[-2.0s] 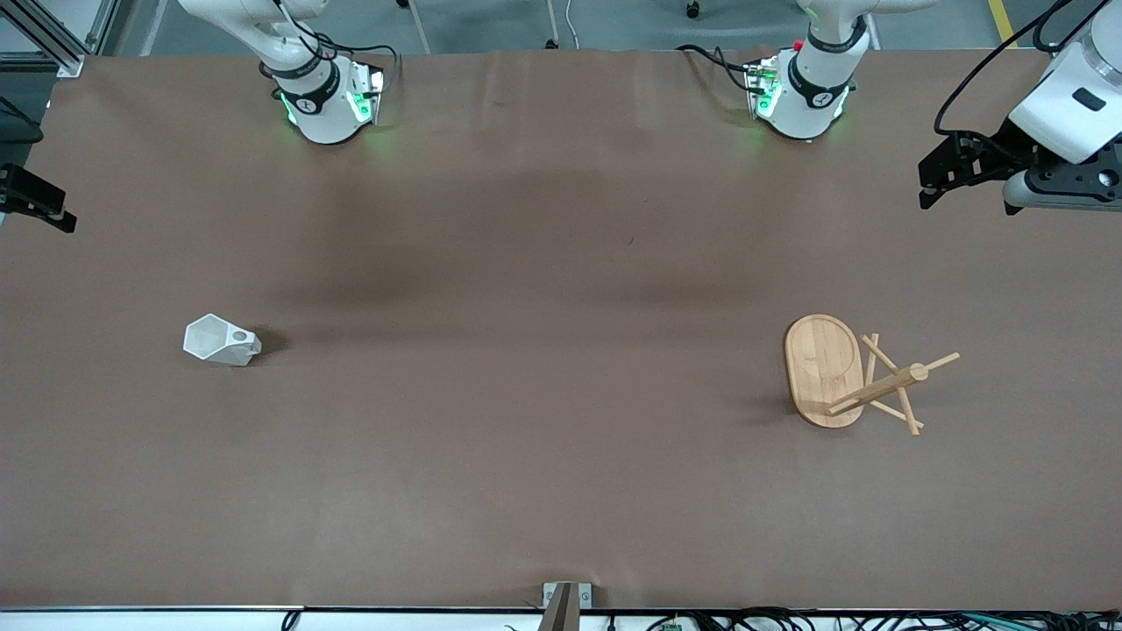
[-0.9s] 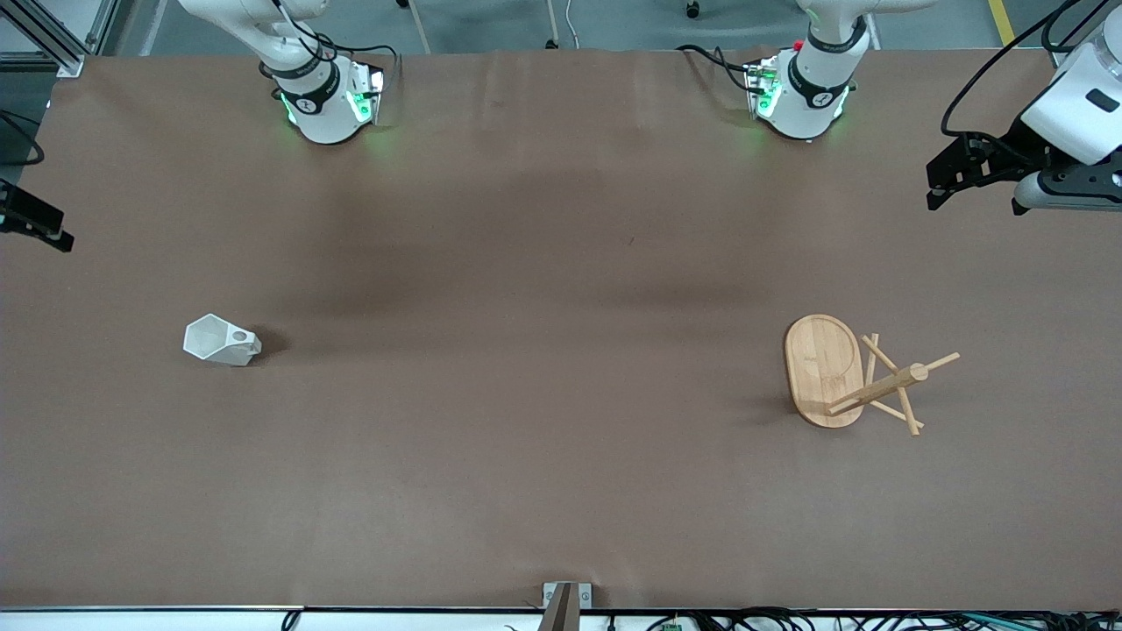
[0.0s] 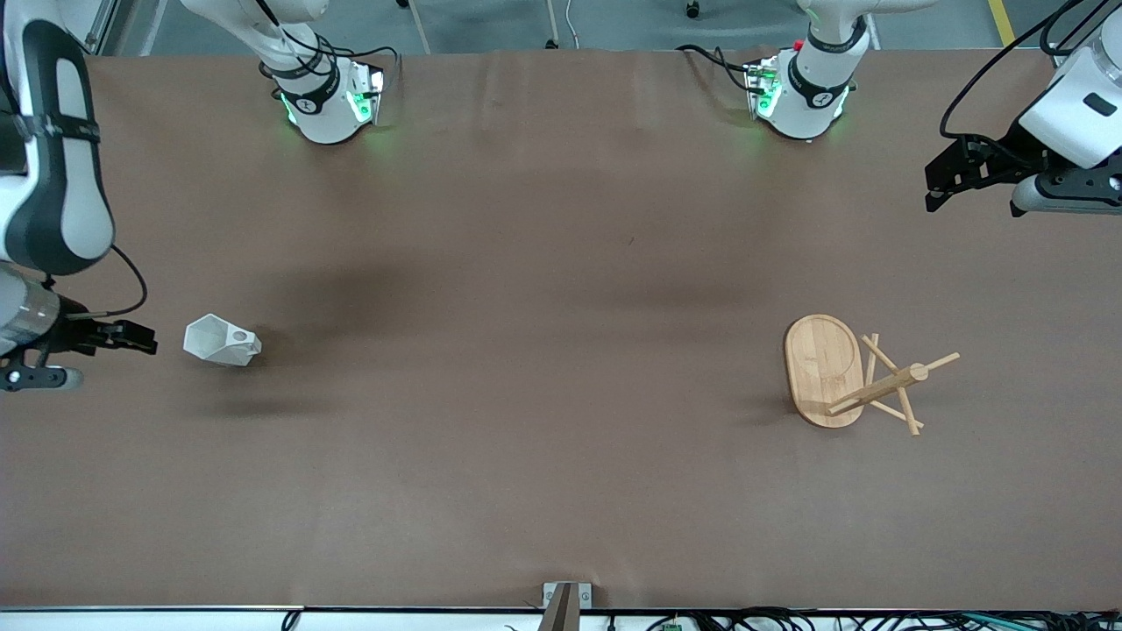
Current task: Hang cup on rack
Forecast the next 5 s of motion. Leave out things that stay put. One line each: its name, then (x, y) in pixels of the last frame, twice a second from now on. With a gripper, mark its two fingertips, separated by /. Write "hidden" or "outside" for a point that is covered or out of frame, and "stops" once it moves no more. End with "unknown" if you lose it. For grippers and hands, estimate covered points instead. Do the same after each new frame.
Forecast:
white faceted cup: (221, 340) (221, 340) (221, 340) (223, 340) (229, 334) (242, 317) (307, 298) (379, 278) (439, 253) (483, 223) (510, 188)
robot's left gripper: (932, 206)/(1010, 210) (931, 207)/(1009, 211) (931, 207)/(1009, 212) (931, 207)/(1009, 212) (931, 208)/(1009, 212) (929, 210)/(1007, 215) (922, 208)/(999, 213) (786, 190)/(851, 220) (670, 169)/(722, 219) (574, 146)/(612, 202) (560, 150)/(586, 210)
robot's right gripper: (93, 348)/(149, 347) (140, 352)/(189, 349) (167, 341)/(210, 338) (185, 346)/(202, 343) (195, 345)/(197, 344) (203, 325)/(205, 325) (269, 302)/(272, 302) (352, 285)/(354, 284) (412, 266)/(414, 266) (458, 247)/(459, 246) (495, 211)/(496, 209)

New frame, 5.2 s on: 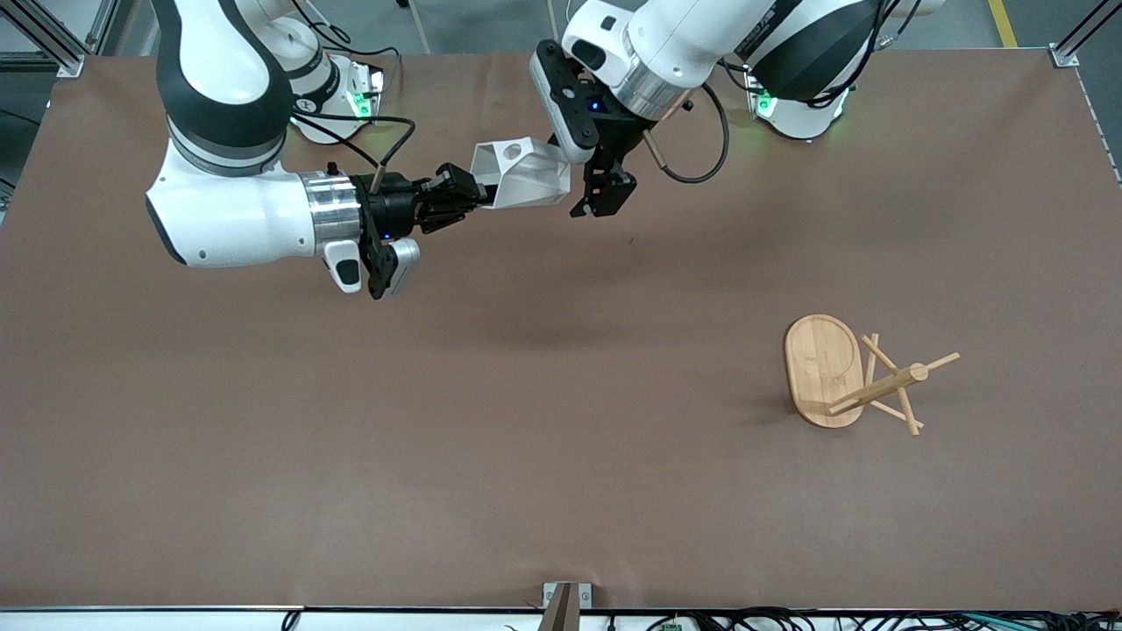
white faceted cup: (521, 175) (527, 174) (533, 173) (538, 170) (538, 168) (535, 175) (541, 188) (558, 223) (577, 260) (606, 298) (664, 334)
robot's left gripper: (551, 152)/(576, 212) (547, 152)/(571, 211) (544, 147)/(566, 206) (552, 140)/(573, 200) (557, 148)/(574, 198) (555, 157)/(570, 201) (562, 175)/(576, 218) (573, 211)/(586, 254) (584, 236)/(599, 278) (616, 267)/(640, 308) (666, 302)/(700, 338)
robot's right gripper: (501, 194)/(502, 193) (513, 192)/(514, 191) (523, 188)/(524, 187) (525, 189)/(525, 187) (525, 188)/(526, 187) (524, 189)/(530, 178) (512, 199)/(526, 168) (467, 240)/(490, 210) (325, 280)/(366, 252) (171, 274)/(227, 257) (63, 275)/(134, 268)

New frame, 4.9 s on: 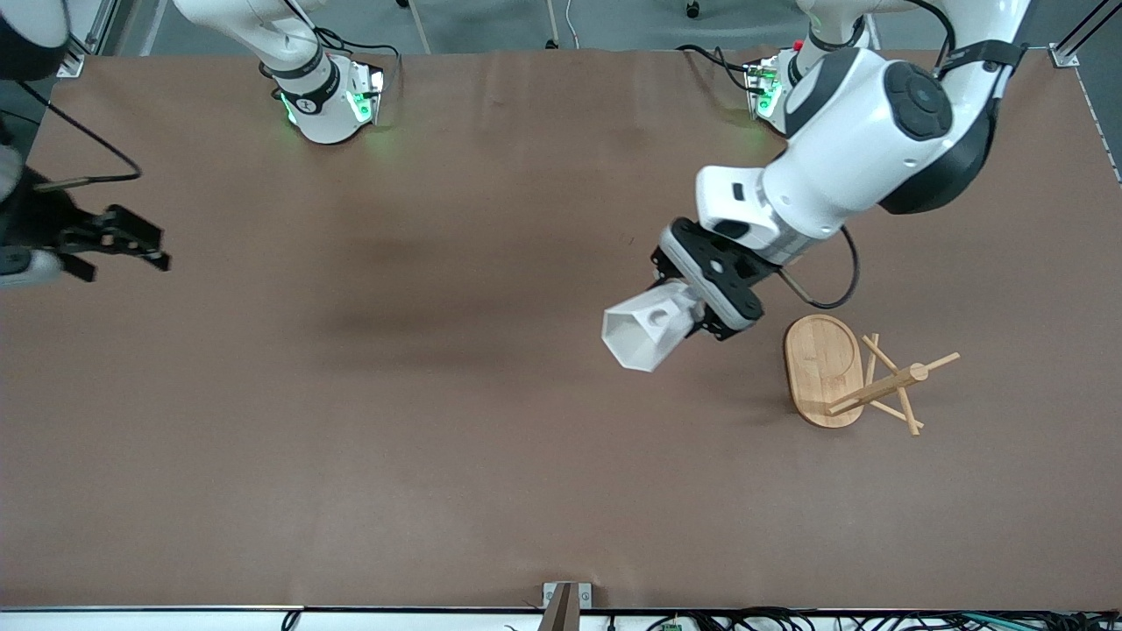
white faceted cup: (650, 328) (707, 354) (742, 329) (770, 317) (796, 315) (814, 325) (827, 336) (839, 349) (847, 363) (856, 377) (859, 377)
robot's left gripper: (653, 294)/(685, 332) (702, 316)/(739, 346) (733, 293)/(771, 315) (755, 273)/(791, 290) (788, 281)/(823, 300) (804, 292)/(838, 312) (822, 304)/(857, 325) (824, 314)/(858, 336) (839, 321)/(874, 342) (844, 322)/(883, 346) (855, 325)/(908, 345)
robot's right gripper: (94, 275)/(163, 265) (23, 266)/(96, 263) (6, 248)/(82, 250) (29, 230)/(102, 234) (18, 227)/(91, 232) stops

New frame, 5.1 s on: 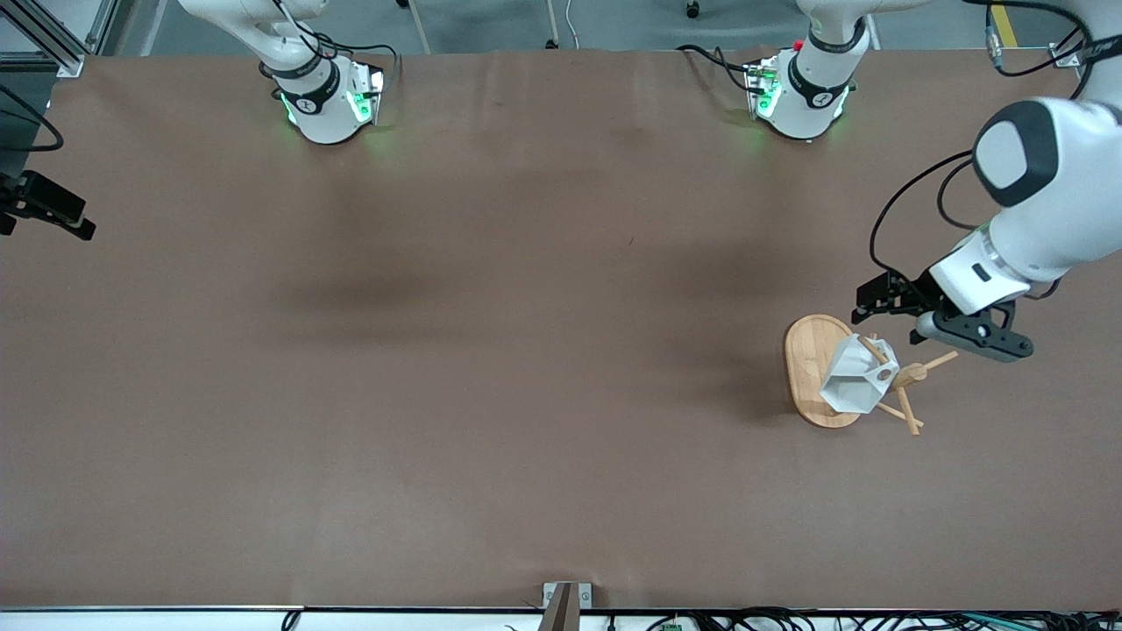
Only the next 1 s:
robot's left gripper: (858, 320)/(912, 338) (871, 274)/(937, 286) (910, 235)/(984, 245)

